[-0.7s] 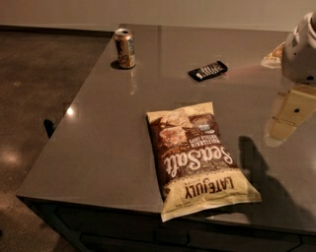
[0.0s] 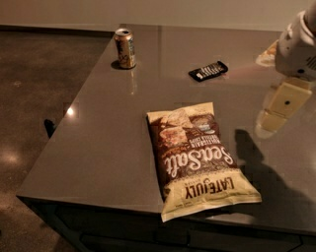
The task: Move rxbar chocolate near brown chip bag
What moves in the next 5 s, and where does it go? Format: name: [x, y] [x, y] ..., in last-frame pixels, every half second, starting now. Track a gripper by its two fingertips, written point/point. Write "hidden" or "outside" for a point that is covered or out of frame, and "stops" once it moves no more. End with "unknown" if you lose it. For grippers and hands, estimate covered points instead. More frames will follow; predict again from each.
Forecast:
robot gripper with yellow fingers: [261, 135]/[257, 61] [248, 118]/[245, 52] [235, 101]/[234, 43] [223, 87]/[223, 37] [217, 86]/[221, 39] [212, 86]/[226, 47] [208, 84]/[225, 55] [205, 81]/[220, 60] [202, 81]/[214, 63] [198, 80]/[208, 65] [196, 80]/[204, 67]

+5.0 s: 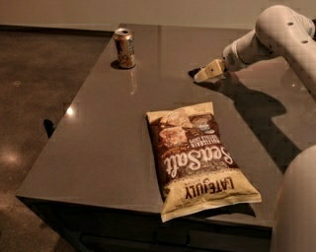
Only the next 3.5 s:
black rxbar chocolate bar: [208, 71] [208, 71] [210, 72] [211, 74] [213, 75] [213, 81] [210, 87] [208, 90]
robot gripper with yellow fingers: [196, 80]/[204, 67] [199, 78]/[203, 70] [205, 77]/[208, 70] [214, 75]/[215, 69] [223, 74]/[223, 69] [224, 80]/[224, 74] [222, 85]/[222, 79] [220, 87]/[220, 81]

